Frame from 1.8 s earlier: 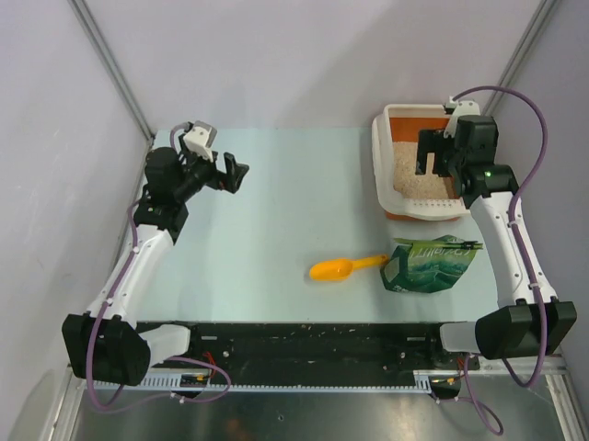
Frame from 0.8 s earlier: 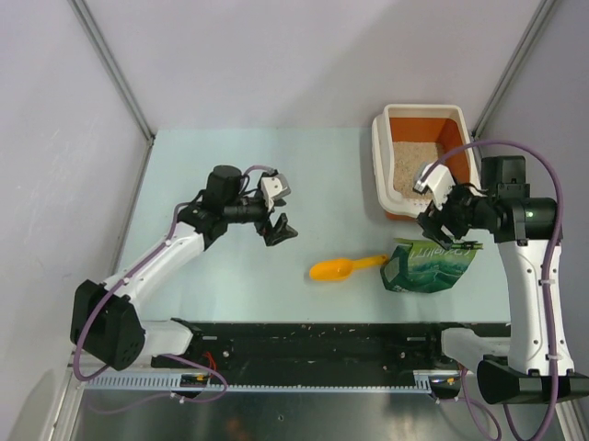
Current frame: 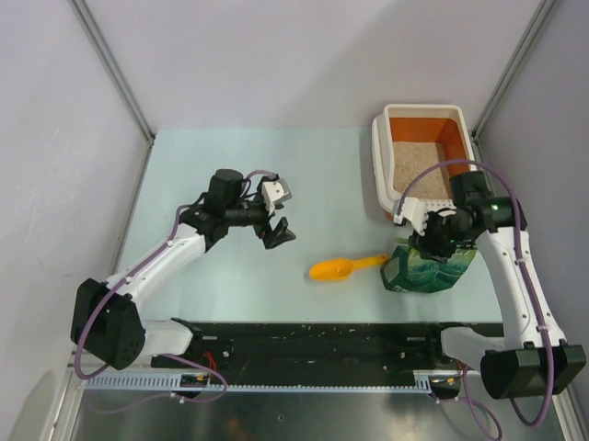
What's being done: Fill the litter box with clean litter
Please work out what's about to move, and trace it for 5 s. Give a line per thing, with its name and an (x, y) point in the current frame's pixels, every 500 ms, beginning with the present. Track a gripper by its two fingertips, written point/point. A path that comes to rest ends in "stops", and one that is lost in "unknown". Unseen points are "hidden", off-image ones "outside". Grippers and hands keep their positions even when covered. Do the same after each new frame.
green litter bag: (429, 266) (418, 269) (369, 248) (332, 227) (318, 220) stops
yellow plastic scoop: (345, 267) (345, 267) (320, 244) (295, 219) (285, 209) stops
black bag clip: (459, 244) (446, 248) (395, 228) (355, 207) (339, 201) stops
robot's left gripper: (285, 209)/(296, 236) (274, 203)/(288, 230) (260, 211)/(277, 237) (252, 214)/(270, 238) (253, 216)/(271, 240) (252, 194)/(268, 215) (269, 194)/(280, 213) (267, 202)/(278, 217) (259, 212)/(266, 222) (229, 233)/(236, 241) (265, 161)/(275, 188)
robot's right gripper: (422, 256)/(425, 243) (399, 253)/(399, 253) (351, 222)/(351, 222) (309, 199)/(309, 199) (294, 193)/(295, 188) (320, 164)/(335, 141) (360, 187)/(378, 169) (359, 204)/(372, 185) (357, 204)/(369, 185) (355, 205)/(367, 186) (343, 215)/(347, 194)

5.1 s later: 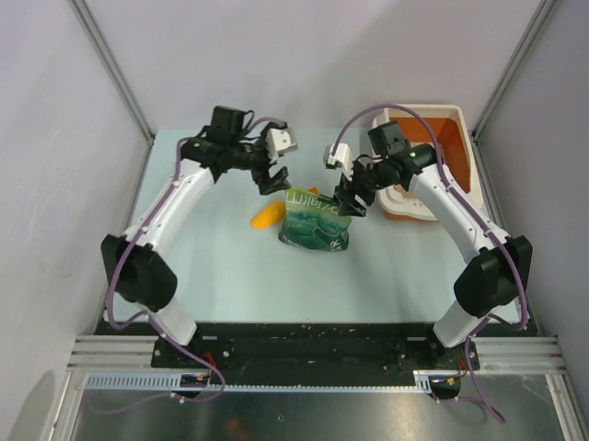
green litter bag: (317, 220) (317, 220) (317, 220) (317, 220) (317, 220) (317, 219) (317, 219) (317, 218) (317, 217) (317, 211) (316, 207)
black bag clip: (337, 202) (337, 202) (336, 204) (352, 189) (392, 243) (403, 269) (404, 279) (404, 284) stops
robot's left gripper: (284, 157)/(291, 186) (293, 178)/(297, 205) (286, 193)/(289, 220) (285, 194)/(290, 221) (282, 195)/(288, 222) (280, 196)/(287, 223) (277, 194)/(285, 221) (268, 179)/(285, 194) (287, 191)/(300, 180) (307, 184)/(311, 177) (308, 180)/(308, 180)
robot's right gripper: (340, 213)/(344, 193) (339, 209)/(342, 195) (336, 204)/(337, 200) (346, 185)/(346, 184) (395, 241)/(396, 241) (405, 278)/(405, 278) (403, 282)/(411, 272) (382, 255)/(395, 231) (359, 230)/(375, 210) (356, 219)/(374, 200) (333, 192)/(347, 176)

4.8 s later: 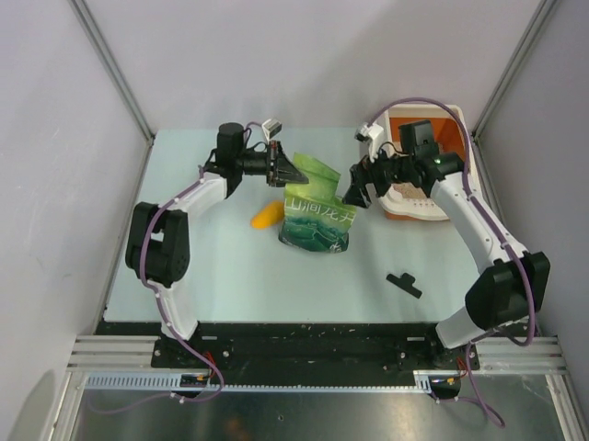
green litter bag: (317, 207) (316, 207) (314, 208) (312, 210) (309, 212) (306, 213) (306, 215) (307, 216) (307, 216) (315, 201) (323, 186)
robot's left gripper: (309, 182)/(309, 181) (303, 180)/(303, 179) (288, 155)/(292, 167) (301, 172)/(303, 181) (303, 182)/(303, 182) (296, 186)/(296, 186) (296, 188)/(296, 188) (296, 190)/(296, 190) (296, 189)/(296, 189) (305, 169)/(305, 169) (313, 154)/(314, 155)
robot's right gripper: (343, 201)/(358, 183) (318, 183)/(319, 182) (309, 184)/(309, 184) (310, 183)/(310, 183) (313, 177)/(327, 160) (339, 192)/(361, 182) (332, 191)/(354, 184) (324, 197)/(345, 190) (347, 199)/(357, 196) (352, 189)/(352, 189) (358, 171)/(364, 170)

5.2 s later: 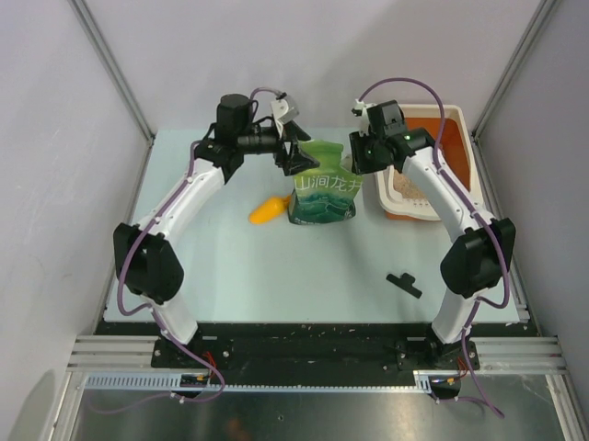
yellow plastic scoop: (281, 203) (281, 203) (281, 203) (281, 203) (281, 203) (277, 195) (258, 161) (274, 166) (278, 184) (290, 196) (314, 209)
robot's left gripper: (312, 140)/(320, 163) (261, 150)/(280, 172) (266, 190)/(281, 209) (270, 188)/(281, 207) (271, 199)/(281, 217) (269, 202)/(277, 214) (247, 165)/(257, 174) (264, 170)/(273, 183) (272, 186)/(280, 198) (270, 176)/(278, 205) (286, 175)/(289, 208)
robot's right gripper: (355, 170)/(364, 168) (359, 148)/(383, 143) (376, 160)/(404, 152) (396, 160)/(425, 154) (392, 161)/(420, 156) (391, 160)/(417, 154) (366, 152)/(386, 137) (309, 173)/(309, 140) (304, 161)/(296, 142) (320, 183)/(317, 176) (336, 222)/(336, 215)

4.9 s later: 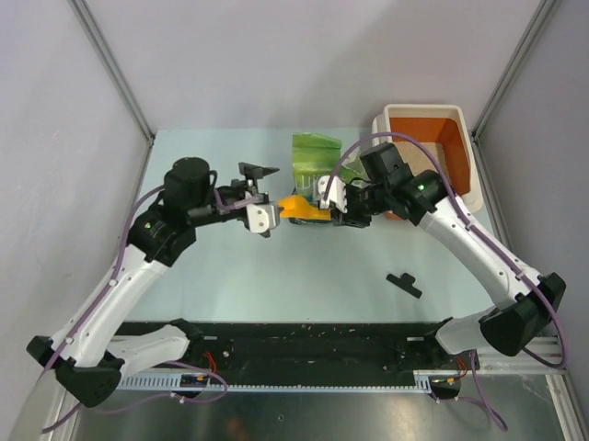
yellow plastic scoop: (312, 210) (324, 204) (332, 204) (325, 194) (330, 180) (337, 171) (340, 169) (343, 167) (356, 160) (381, 142) (389, 134)
robot's left gripper: (280, 172)/(284, 208) (302, 183)/(301, 202) (315, 187)/(314, 188) (309, 186)/(309, 186) (327, 169)/(327, 169) (336, 162)/(336, 162) (339, 160)/(339, 160) (340, 158)/(340, 158) (338, 153)/(344, 165) (310, 117)/(326, 147) (314, 116)/(327, 142)
robot's right gripper: (335, 221)/(334, 214) (341, 220)/(342, 214) (340, 223)/(342, 217) (368, 144)/(383, 133) (367, 137)/(377, 136) (360, 148)/(367, 147) (360, 150)/(364, 149) (358, 149)/(361, 149) (359, 148)/(361, 148) (401, 126)/(405, 126) (403, 120)/(408, 119)

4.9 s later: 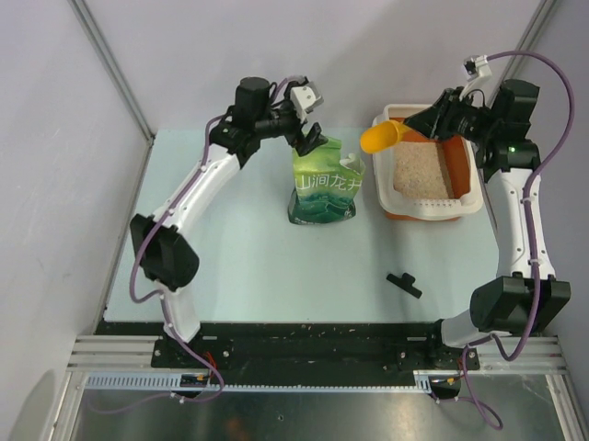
green litter bag: (324, 183) (324, 184) (324, 187) (325, 190) (324, 196) (323, 199) (323, 199) (323, 201) stops
yellow plastic scoop: (395, 131) (372, 144) (371, 153) (369, 162) (366, 170) (362, 173) (356, 179) hidden hidden (351, 183) (359, 180)
robot's left gripper: (313, 112)/(327, 139) (319, 148)/(322, 156) (323, 162)/(323, 162) (323, 170)/(323, 170) (320, 182)/(320, 182) (319, 177)/(319, 177) (323, 177)/(323, 177) (324, 177)/(324, 177) (326, 179)/(326, 179) (322, 176)/(322, 176) (315, 173)/(315, 173)
robot's right gripper: (405, 120)/(410, 119) (379, 129)/(384, 126) (380, 134)/(386, 131) (369, 152)/(375, 148) (355, 170)/(361, 166) (362, 162)/(369, 161) (354, 172)/(361, 172) (347, 185)/(354, 185) (347, 186)/(351, 188) (359, 174)/(361, 177) (378, 165)/(380, 168)

